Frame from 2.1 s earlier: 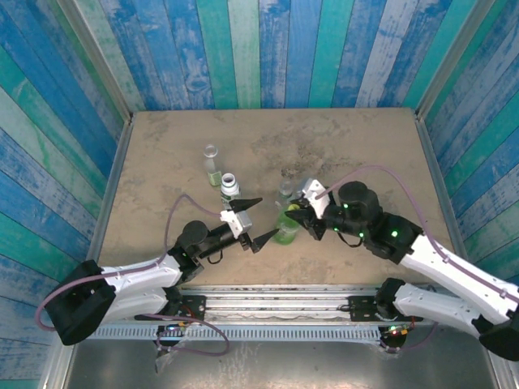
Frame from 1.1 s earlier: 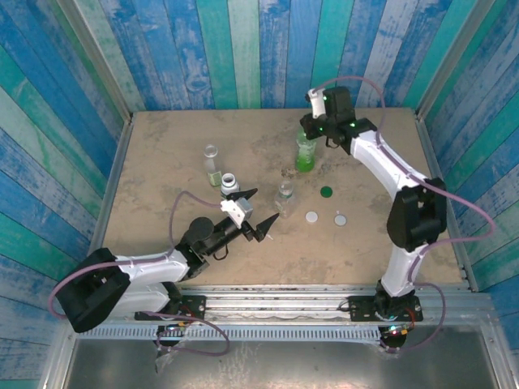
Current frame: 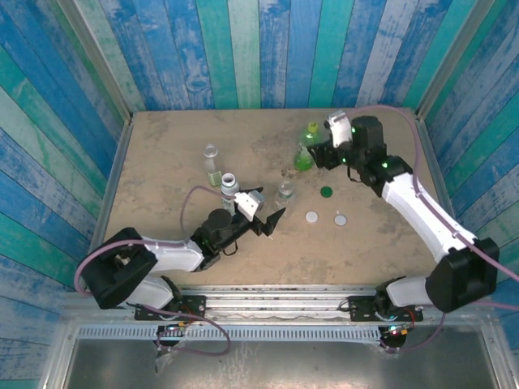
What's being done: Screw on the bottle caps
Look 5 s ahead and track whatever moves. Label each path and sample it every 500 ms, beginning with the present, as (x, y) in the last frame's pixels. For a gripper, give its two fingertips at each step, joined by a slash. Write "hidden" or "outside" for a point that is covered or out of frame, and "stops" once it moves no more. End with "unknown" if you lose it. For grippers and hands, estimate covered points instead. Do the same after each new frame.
clear plastic bottle: (285, 199) (285, 199) (285, 199) (284, 198) (284, 204) (284, 215) (285, 221) stops
robot's left gripper: (263, 190)/(284, 209) (271, 193)/(292, 209) (274, 189)/(294, 203) (278, 190)/(294, 201) (281, 192)/(293, 201) (283, 205)/(293, 216) (284, 214)/(292, 227) stops
robot's right gripper: (309, 147)/(330, 137) (316, 166)/(337, 156) (316, 169)/(337, 159) (316, 170)/(337, 160) (316, 170)/(337, 160) (322, 189)/(343, 183) (329, 213)/(349, 213) (333, 222)/(348, 222) (334, 220)/(345, 220) (327, 211)/(338, 210) (304, 202)/(315, 197)

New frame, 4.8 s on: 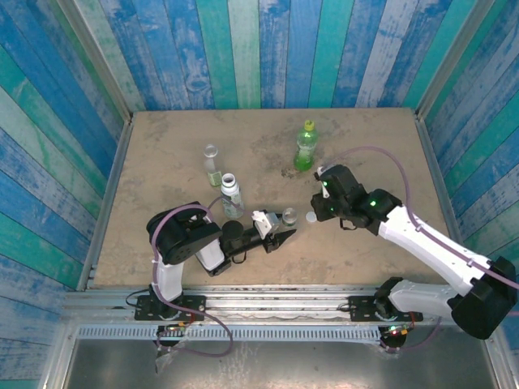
robot's right gripper: (313, 202)/(324, 199) (290, 210)/(300, 204) (289, 215)/(299, 208) (289, 214)/(298, 207) (289, 214)/(300, 207) (288, 215)/(299, 208) (287, 214)/(305, 202) (296, 205)/(306, 200) (293, 207)/(303, 201) (291, 208)/(300, 203) (288, 210)/(296, 205)

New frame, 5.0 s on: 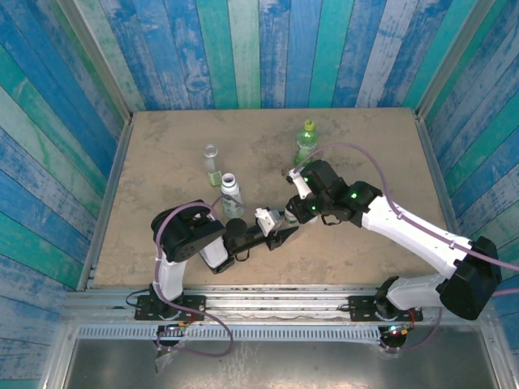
clear plastic bottle: (289, 222) (289, 222) (290, 222) (291, 221) (292, 221) (292, 223) (294, 231) (293, 233) stops
white bottle cap: (292, 211) (292, 210) (293, 210) (295, 210) (295, 209) (296, 211) (299, 222) (298, 225) stops
robot's left gripper: (289, 214)/(297, 227) (290, 214)/(297, 227) (290, 214)/(297, 227) (292, 213)/(300, 226) (292, 213)/(300, 226) (292, 213)/(300, 226) (295, 223)/(301, 237) (292, 223)/(297, 239) stops
robot's right gripper: (288, 209)/(296, 205) (295, 208)/(302, 205) (294, 209)/(298, 207) (301, 228)/(307, 225) (300, 207)/(305, 205) (302, 224)/(309, 220) (305, 230)/(312, 212) (300, 237)/(298, 218) (297, 235)/(295, 219) stops

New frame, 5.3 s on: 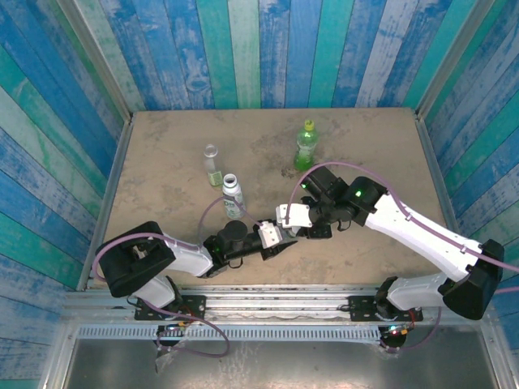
clear plastic bottle: (290, 235) (292, 228) (293, 233) (292, 234) (292, 235) (292, 235) (290, 235) (291, 233) (291, 229) (287, 210) (282, 191)
white bottle cap: (294, 227) (297, 220) (298, 226) (298, 227) (297, 227) (296, 228) (295, 227) (296, 225) (296, 220) (290, 198) (283, 177)
robot's left gripper: (290, 225)/(296, 241) (289, 219)/(296, 234) (291, 223)/(297, 239) (291, 224)/(296, 241) (291, 225)/(296, 242) (291, 226)/(296, 242) (289, 227)/(295, 243) (289, 224)/(295, 240) (291, 225)/(297, 241) (292, 226)/(297, 244) (276, 212)/(289, 241)
robot's right gripper: (297, 234)/(295, 222) (293, 222)/(302, 214) (303, 235)/(305, 215) (298, 235)/(296, 222) (295, 234)/(297, 221) (298, 240)/(300, 223) (296, 235)/(297, 223) (296, 231)/(301, 220) (297, 237)/(304, 217) (289, 232)/(293, 220) (285, 197)/(293, 187)

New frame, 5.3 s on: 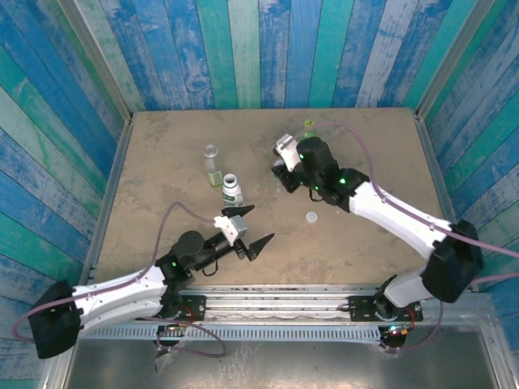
clear plastic bottle: (280, 180) (275, 171) stops
white labelled bottle: (233, 196) (233, 196) (233, 196) (233, 196) (233, 196) (233, 196) (235, 197) (238, 197) (259, 211) (268, 217) (269, 216)
white bottle cap: (280, 164) hidden hidden (273, 152) stops
robot's left gripper: (255, 208)/(273, 234) (235, 209)/(257, 228) (219, 204)/(244, 215) (213, 199)/(238, 208) (216, 192)/(241, 201) (222, 182)/(249, 192) (227, 182)/(245, 189) (232, 182)/(247, 190) (258, 195)/(269, 209) (270, 202)/(278, 218) (269, 199)/(278, 217)
robot's right gripper: (274, 169)/(283, 161) (267, 155)/(276, 149) (262, 156)/(279, 143) (262, 165)/(281, 147) (274, 183)/(296, 163) (281, 191)/(304, 171) (282, 192)/(305, 173) (288, 188)/(313, 170) (317, 190)/(345, 182) (324, 194)/(351, 191) (319, 192)/(344, 188)

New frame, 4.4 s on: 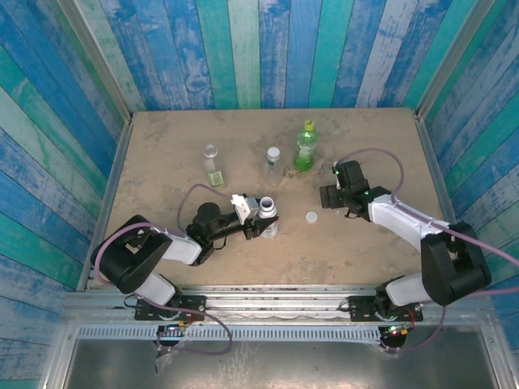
robot's right gripper: (325, 194)/(352, 190) (319, 192)/(345, 188) (319, 191)/(344, 188) (319, 187)/(338, 185) (320, 191)/(332, 189) (322, 189)/(332, 187) (310, 188)/(320, 185) (274, 189)/(284, 182) (263, 202)/(271, 194) (262, 204)/(269, 195) (262, 206)/(271, 196)

